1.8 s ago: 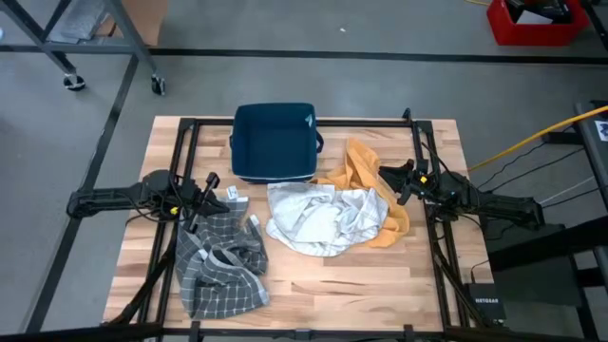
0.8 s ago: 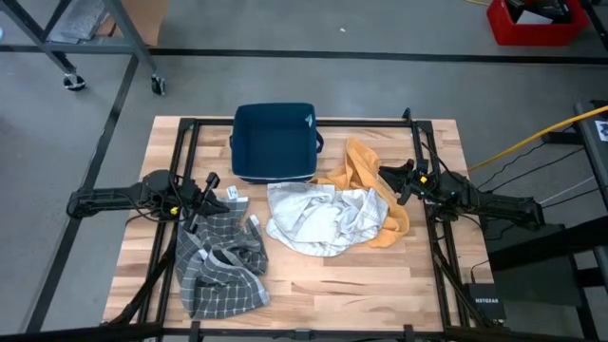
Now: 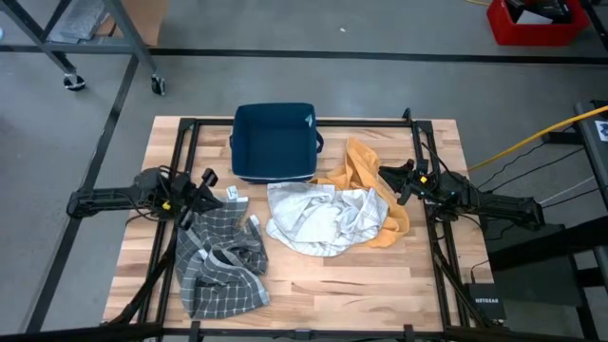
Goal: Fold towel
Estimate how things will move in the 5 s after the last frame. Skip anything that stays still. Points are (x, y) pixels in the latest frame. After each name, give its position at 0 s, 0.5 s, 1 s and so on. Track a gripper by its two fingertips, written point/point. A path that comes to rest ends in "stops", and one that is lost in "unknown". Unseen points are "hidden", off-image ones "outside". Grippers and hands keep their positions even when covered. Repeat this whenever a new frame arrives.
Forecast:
robot's left gripper: (225, 206)/(225, 207) (223, 188)/(223, 188) (217, 168)/(217, 169) (221, 158)/(218, 169) (233, 182)/(231, 191) (222, 211)/(224, 218) (232, 215)/(237, 222) (244, 218)/(250, 224) (241, 208)/(248, 213) stops

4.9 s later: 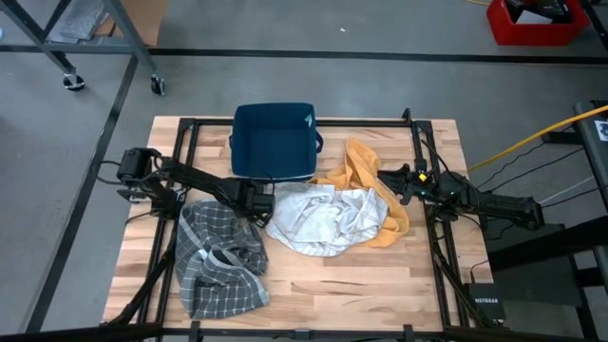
gray checkered towel: (220, 258) (220, 258) (220, 258) (222, 257) (224, 256) (224, 256) (224, 256) (224, 256) (224, 256) (228, 255) (245, 252)
white towel: (323, 218) (323, 218) (323, 218) (323, 218) (323, 218) (326, 215) (344, 196) (364, 168) (368, 157) stops
orange towel: (369, 193) (369, 193) (369, 193) (369, 193) (369, 193) (372, 189) (387, 172) (398, 157) stops
robot's left gripper: (246, 208)/(253, 213) (241, 208)/(245, 211) (258, 210)/(258, 210) (278, 201)/(278, 201) (277, 195)/(277, 195) (265, 195)/(265, 195) (265, 195)/(265, 195) (266, 195)/(266, 195) (266, 195)/(266, 195) (281, 196)/(281, 196) (299, 186)/(299, 186)
robot's right gripper: (377, 176)/(377, 173) (376, 178)/(377, 175) (376, 179)/(376, 176) (376, 184)/(374, 181) (339, 210)/(340, 206) (323, 231)/(326, 227) (355, 195)/(361, 192) (368, 157)/(374, 156) (358, 150)/(364, 149) (349, 145)/(353, 142) (328, 161)/(330, 156)

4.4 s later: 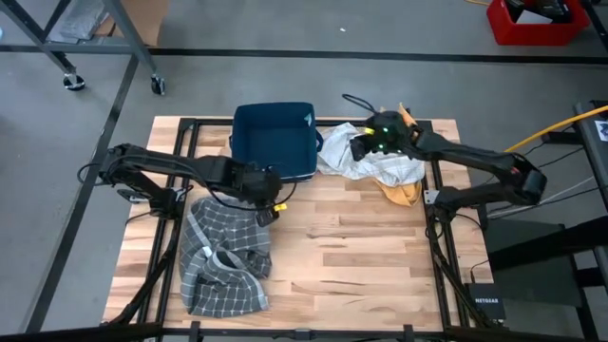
gray checkered towel: (224, 256) (242, 253) (259, 250) (273, 247) (272, 240) (272, 233) (270, 227) (269, 223) stops
robot's left gripper: (276, 197)/(276, 197) (296, 188)/(296, 188) (288, 183)/(288, 183) (264, 220)/(264, 220) (267, 175)/(267, 175) (273, 161)/(273, 161) (277, 153)/(277, 153) (279, 142)/(279, 142) (280, 134)/(280, 134) stops
robot's right gripper: (350, 142)/(355, 140) (332, 159)/(334, 154) (324, 164)/(325, 158) (320, 162)/(320, 155) (312, 200)/(310, 192) (315, 220)/(313, 212) (317, 222)/(317, 214) (318, 227)/(317, 219) (313, 225)/(314, 217) (317, 213)/(318, 205) (313, 224)/(313, 216)

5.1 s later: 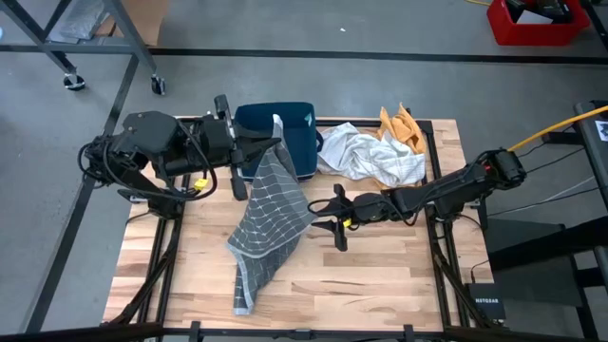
gray checkered towel: (270, 219) (282, 213) (294, 206) (324, 190) (316, 159) (290, 134) (295, 120) (298, 131) (290, 168) (293, 200) (302, 235)
robot's left gripper: (281, 135)/(281, 135) (281, 135)/(281, 135) (278, 128)/(278, 128) (276, 116)/(276, 116) (221, 65)/(221, 65) (202, 48)/(202, 48) (197, 26)/(197, 26) (213, 52)/(213, 52) (216, 116)/(216, 116) (227, 180)/(227, 180) (229, 228)/(229, 228)
robot's right gripper: (311, 224)/(312, 217) (311, 218)/(311, 217) (347, 179)/(347, 179) (397, 119)/(397, 119) (404, 83)/(404, 83) (397, 66)/(397, 66) (412, 50)/(412, 50) (405, 64)/(405, 64) (378, 119)/(378, 119) (369, 173)/(369, 173) (383, 223)/(383, 223)

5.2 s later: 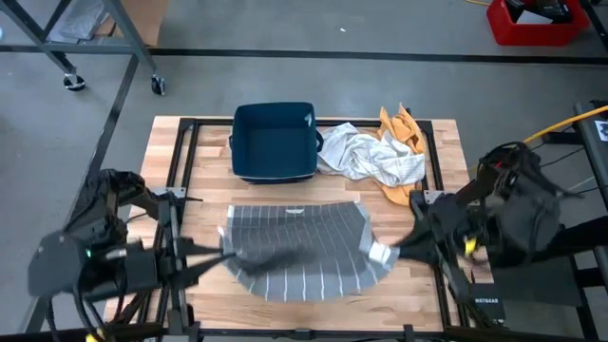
gray checkered towel: (304, 252) (303, 265) (301, 278) (300, 288) (300, 287) (302, 282) (303, 280) (303, 279) (303, 279) (302, 276) (299, 263)
robot's left gripper: (233, 253)/(233, 253) (221, 316)/(221, 316) (215, 326)/(215, 326) (223, 304)/(223, 304) (232, 293)/(232, 293) (257, 270)/(257, 270) (266, 261)/(266, 261) (257, 257)/(257, 257) (247, 262)/(247, 262) (253, 239)/(253, 239) (243, 221)/(243, 221)
robot's right gripper: (382, 257)/(382, 257) (362, 322)/(362, 322) (346, 327)/(346, 327) (341, 318)/(341, 318) (349, 300)/(349, 300) (359, 281)/(359, 281) (358, 266)/(358, 266) (365, 275)/(365, 275) (359, 267)/(359, 267) (349, 248)/(349, 248) (359, 228)/(360, 228)

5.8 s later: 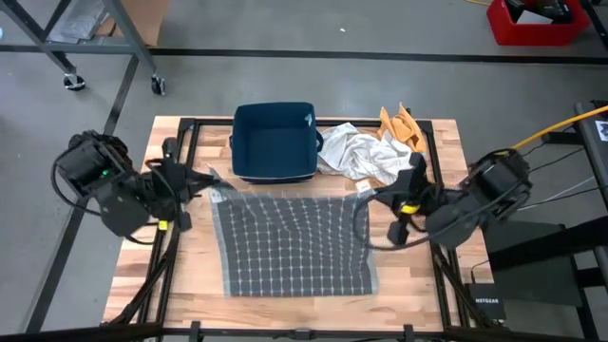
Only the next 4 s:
gray checkered towel: (294, 243) (298, 224) (297, 225) (298, 231) stops
robot's left gripper: (220, 177)/(220, 177) (212, 165)/(212, 165) (215, 177)/(215, 177) (220, 190)/(220, 190) (220, 217)/(220, 217) (233, 236)/(233, 236) (244, 237)/(247, 245) (253, 253)/(258, 258) (266, 258)/(271, 261)
robot's right gripper: (368, 191)/(368, 191) (388, 176)/(388, 176) (380, 190)/(380, 190) (378, 199)/(378, 199) (369, 223)/(369, 223) (362, 232)/(362, 232) stops

